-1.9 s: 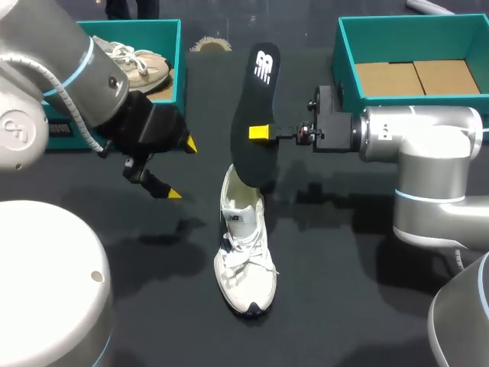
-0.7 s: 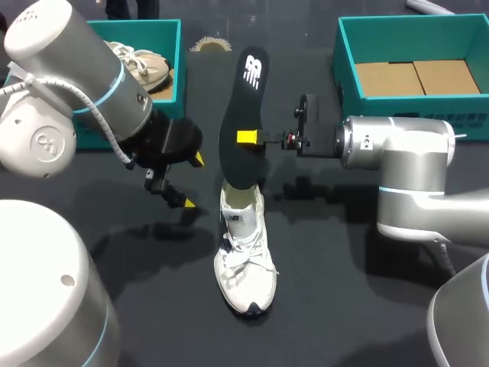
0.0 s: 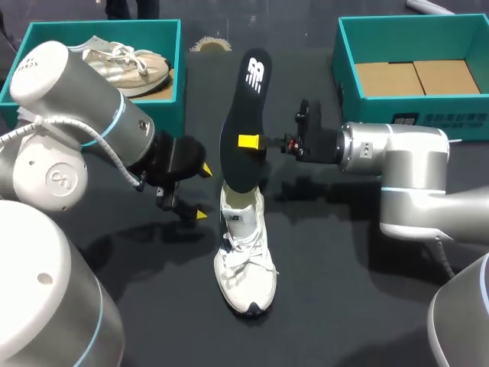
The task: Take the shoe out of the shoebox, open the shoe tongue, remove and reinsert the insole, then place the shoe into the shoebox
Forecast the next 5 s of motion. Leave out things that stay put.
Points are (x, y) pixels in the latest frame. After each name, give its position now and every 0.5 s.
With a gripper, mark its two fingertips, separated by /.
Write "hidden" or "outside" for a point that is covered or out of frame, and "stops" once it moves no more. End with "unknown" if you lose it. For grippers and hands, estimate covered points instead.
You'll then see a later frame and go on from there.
black insole with white logo: (245, 124) (247, 125) (246, 124) (243, 123) (247, 126) (247, 129) (246, 132) (246, 136) (245, 140) (245, 145) (244, 152)
robot's left gripper: (207, 179)/(203, 216) (213, 175)/(212, 211) stops
robot's right gripper: (238, 141)/(238, 141) (240, 142)/(240, 142) (239, 142)/(239, 142) (234, 142)/(234, 141) (238, 144)/(238, 144) (239, 148)/(239, 148) (237, 153)/(237, 152) (238, 157)/(238, 156) (237, 162)/(237, 161) (237, 166)/(237, 165) (238, 170)/(238, 170)

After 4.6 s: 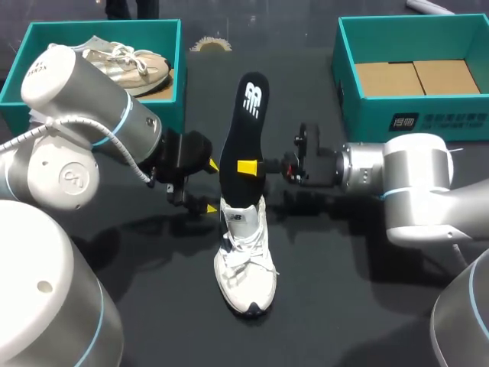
black insole with white logo: (244, 146) (244, 153) (244, 161) (243, 168) (242, 174) (241, 179) (241, 178) (240, 178) (241, 178) (242, 178) (242, 183)
robot's right gripper: (237, 166)/(237, 166) (238, 172)/(238, 171) (237, 180)/(237, 180) (238, 190)/(238, 190) (239, 200)/(239, 200) (236, 201)/(236, 200) (234, 199)/(234, 196) (232, 195)/(232, 192) (228, 185)/(228, 181) (227, 175)/(227, 172) (227, 176)/(227, 175)

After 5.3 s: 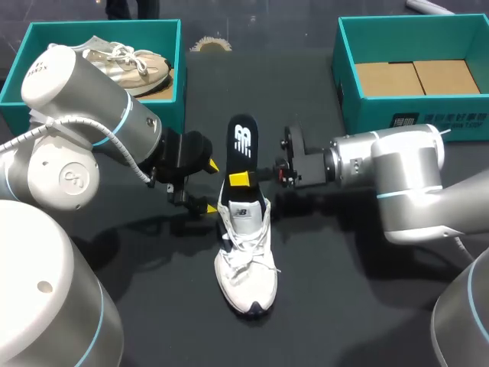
black insole with white logo: (243, 186) (244, 200) (244, 204) (244, 203) (244, 204) (244, 208) (244, 211) (244, 221) (245, 230) stops
robot's right gripper: (229, 181)/(229, 181) (231, 196)/(231, 195) (231, 200)/(231, 199) (228, 194)/(228, 191) (228, 183)/(228, 180) (228, 173)/(228, 170) (228, 176)/(228, 175) (230, 190)/(230, 190) (230, 199)/(230, 198) (228, 195)/(228, 192) (228, 184)/(228, 181)

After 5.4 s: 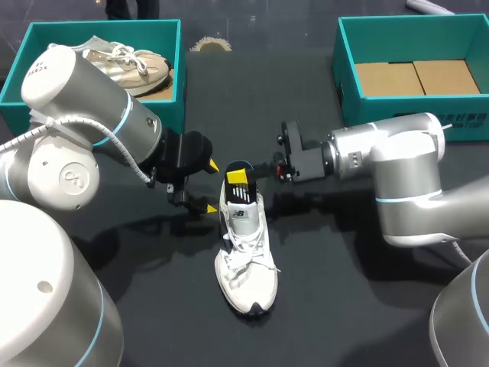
black insole with white logo: (244, 229) (245, 236) stops
robot's right gripper: (227, 178)/(227, 178) (228, 189)/(228, 188) (229, 199)/(229, 198) (228, 190)/(228, 186) (229, 180)/(230, 175) (230, 182)/(230, 181) (230, 196)/(231, 196) (229, 191)/(231, 187) (232, 184)/(234, 179) (242, 176)/(245, 171) (255, 171)/(259, 167)

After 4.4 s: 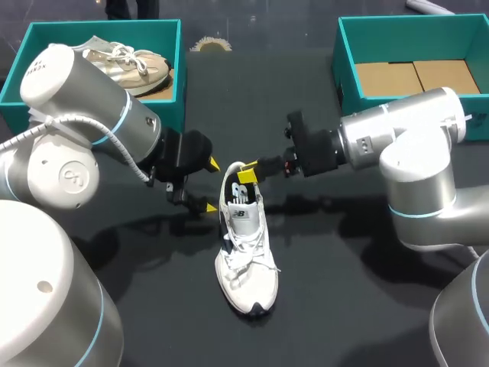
robot's left gripper: (214, 173)/(212, 209) (212, 170)/(209, 206) (211, 168)/(208, 204) (210, 167)/(208, 202) (208, 164)/(207, 199) (202, 162)/(198, 198) (187, 158)/(175, 193) (158, 149)/(139, 183) (142, 142)/(123, 176) stops
robot's right gripper: (239, 178)/(242, 173) (253, 171)/(256, 167) (262, 171)/(266, 167) (264, 171)/(267, 168) (270, 170)/(274, 167) (290, 165)/(297, 159) (304, 154)/(314, 147) (308, 145)/(318, 139) (302, 138)/(303, 138) (296, 137)/(296, 137) (277, 153)/(277, 153)

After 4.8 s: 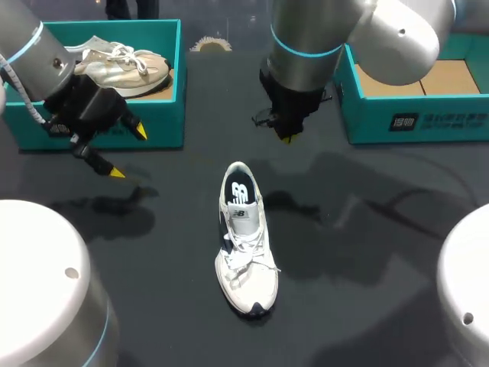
robot's right gripper: (284, 142)/(284, 142) (271, 155)/(271, 155) (259, 166)/(259, 166) (245, 175)/(245, 175) (246, 175)/(246, 175) (239, 183)/(239, 183) (237, 185)/(237, 185) (236, 193)/(236, 192) (236, 198)/(236, 198) (246, 194)/(246, 194) (244, 204)/(244, 204)

